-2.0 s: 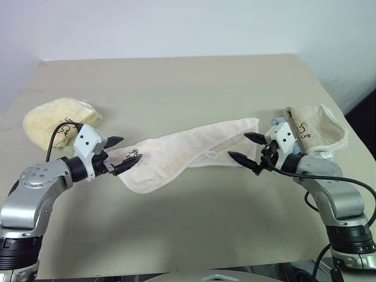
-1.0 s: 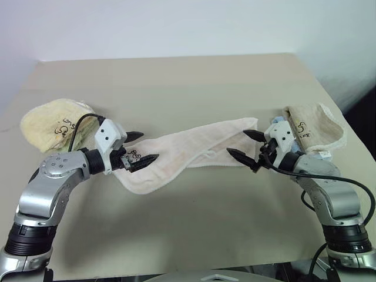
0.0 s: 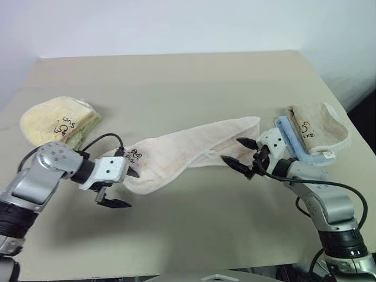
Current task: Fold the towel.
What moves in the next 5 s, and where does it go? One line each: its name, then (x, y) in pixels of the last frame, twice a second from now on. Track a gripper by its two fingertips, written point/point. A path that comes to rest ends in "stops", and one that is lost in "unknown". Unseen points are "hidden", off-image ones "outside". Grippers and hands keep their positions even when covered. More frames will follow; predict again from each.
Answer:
pale pink towel: (179, 152) (179, 152) (179, 152) (176, 154) (176, 154) (176, 154) (175, 136) (172, 60) (177, 150) (175, 146) (173, 139)
left gripper: (140, 177)/(132, 206) (140, 183)/(136, 201) (136, 188)/(137, 193) (131, 190)/(132, 196) (131, 190)/(132, 195) (131, 190)/(132, 196) (123, 99)/(125, 102) (79, 36)/(79, 39) (98, 155)/(99, 157) (91, 144)/(92, 147) (83, 129)/(84, 131)
right gripper: (236, 139)/(220, 156) (242, 135)/(225, 153) (248, 129)/(231, 147) (258, 110)/(248, 135) (249, 103)/(246, 129) (242, 118)/(244, 122) (253, 101)/(254, 106) (284, 39)/(284, 45) (258, 165)/(257, 170) (257, 150)/(256, 155) (255, 128)/(253, 133)

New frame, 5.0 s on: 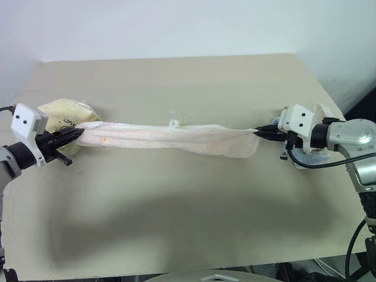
pale pink towel: (173, 139) (175, 143) (176, 146) (176, 148) (173, 147) (173, 146) (173, 146) (173, 146) (173, 146) (190, 143) (179, 146)
left gripper: (83, 129)/(84, 131) (84, 135)/(84, 137) (84, 140)/(85, 143) (87, 146)/(88, 149) (101, 140)/(102, 142) (109, 140)/(114, 147) (117, 136)/(128, 151) (125, 134)/(139, 155) (136, 136)/(149, 157) (135, 139)/(149, 160) (140, 139)/(153, 160)
right gripper: (255, 128)/(253, 133) (262, 139)/(261, 144) (270, 150)/(268, 155) (268, 150)/(267, 155) (249, 126)/(248, 130) (247, 133)/(245, 135) (245, 145)/(242, 144) (244, 154)/(240, 148) (241, 150)/(232, 133) (269, 130)/(266, 126) (210, 134)/(208, 136)

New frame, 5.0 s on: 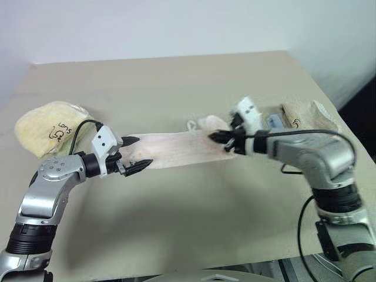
pale pink towel: (179, 146) (178, 147) (177, 147) (177, 147) (178, 147) (182, 146) (170, 141) (183, 144) stops
left gripper: (140, 139)/(153, 160) (130, 147)/(147, 161) (121, 154)/(141, 161) (119, 164)/(136, 164) (135, 158)/(137, 155) (135, 158)/(136, 154) (122, 131)/(122, 133) (178, 152)/(180, 155) (185, 147)/(191, 154) (165, 133)/(175, 140) (163, 135)/(167, 138)
right gripper: (210, 134)/(208, 136) (207, 138)/(206, 140) (205, 142)/(204, 144) (203, 139)/(202, 141) (204, 121)/(203, 123) (210, 124)/(209, 126) (223, 127)/(221, 129) (229, 128)/(228, 130) (224, 125)/(223, 127) (213, 120)/(211, 122) (209, 131)/(204, 134)

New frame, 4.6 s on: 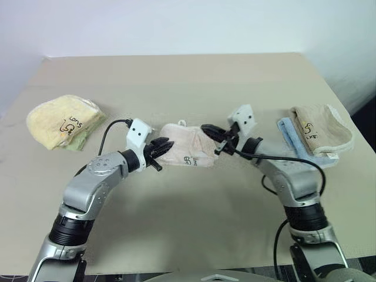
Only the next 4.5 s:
pale pink towel: (187, 145) (185, 146) (184, 146) (180, 147) (176, 147) (197, 133) (285, 94) (324, 117) (325, 116) (320, 116)
left gripper: (169, 139)/(175, 142) (162, 135)/(165, 137) (154, 130)/(156, 132) (158, 135)/(160, 137) (162, 137)/(163, 139) (162, 138)/(163, 140) (163, 137)/(165, 139) (169, 138)/(170, 140) (172, 140)/(173, 142) (175, 140)/(176, 142)
right gripper: (202, 125)/(201, 127) (211, 132)/(204, 136) (220, 139)/(207, 145) (199, 149)/(197, 146) (184, 153)/(182, 151) (211, 136)/(209, 133) (295, 99)/(293, 94) (323, 132)/(321, 123) (339, 132)/(337, 109) (348, 119)/(345, 98)

